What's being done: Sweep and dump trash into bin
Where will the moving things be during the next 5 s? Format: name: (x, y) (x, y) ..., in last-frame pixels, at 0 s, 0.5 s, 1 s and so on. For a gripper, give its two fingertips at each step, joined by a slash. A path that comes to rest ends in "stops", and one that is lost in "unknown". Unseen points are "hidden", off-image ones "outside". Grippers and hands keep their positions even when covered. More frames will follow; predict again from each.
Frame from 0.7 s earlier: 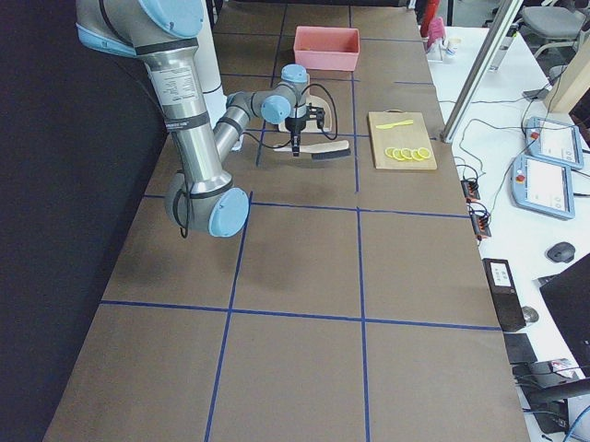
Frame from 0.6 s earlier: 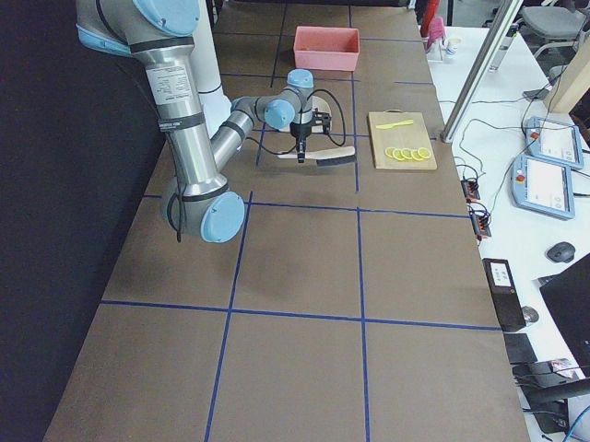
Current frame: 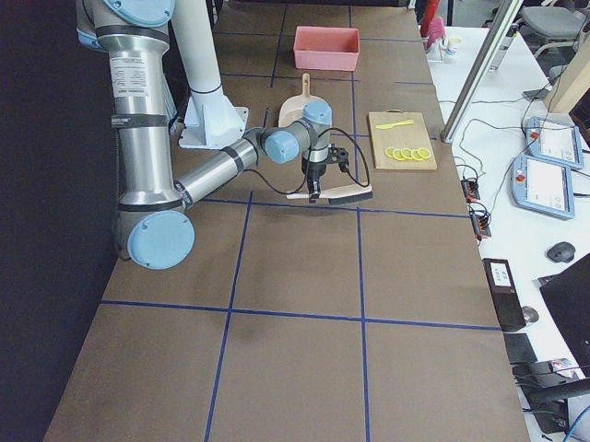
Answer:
beige hand brush with dark bristles: (334, 194) (320, 219) (306, 244) (299, 255) stops
robot's right gripper: (311, 198)/(312, 203) (291, 241)/(291, 247) (282, 254)/(282, 261) (275, 253)/(276, 260) (276, 243)/(277, 260) (294, 237)/(295, 261) (298, 260)/(302, 288) (287, 274)/(288, 305) stops

